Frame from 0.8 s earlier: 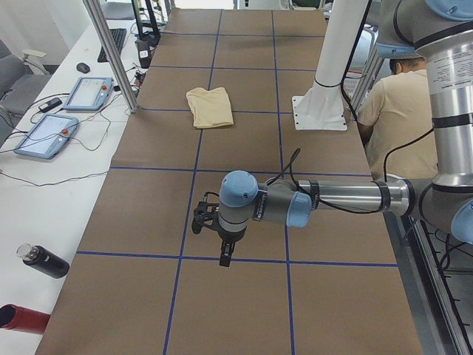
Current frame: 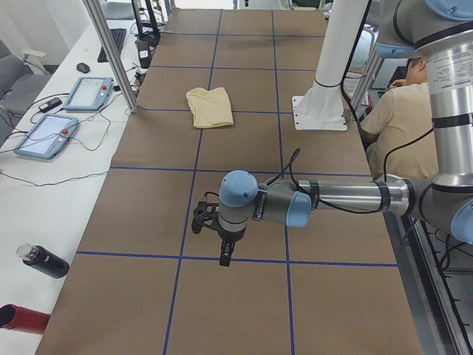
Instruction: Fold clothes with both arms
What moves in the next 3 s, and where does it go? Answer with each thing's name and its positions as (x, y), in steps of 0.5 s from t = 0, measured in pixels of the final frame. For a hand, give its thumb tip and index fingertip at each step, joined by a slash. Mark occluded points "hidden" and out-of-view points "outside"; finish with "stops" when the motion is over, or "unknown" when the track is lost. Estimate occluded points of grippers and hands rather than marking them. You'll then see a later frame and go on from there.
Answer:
person's hand: (394, 83)/(389, 87) (396, 92)/(391, 96) (397, 101)/(393, 105) (399, 108)/(394, 112) stops

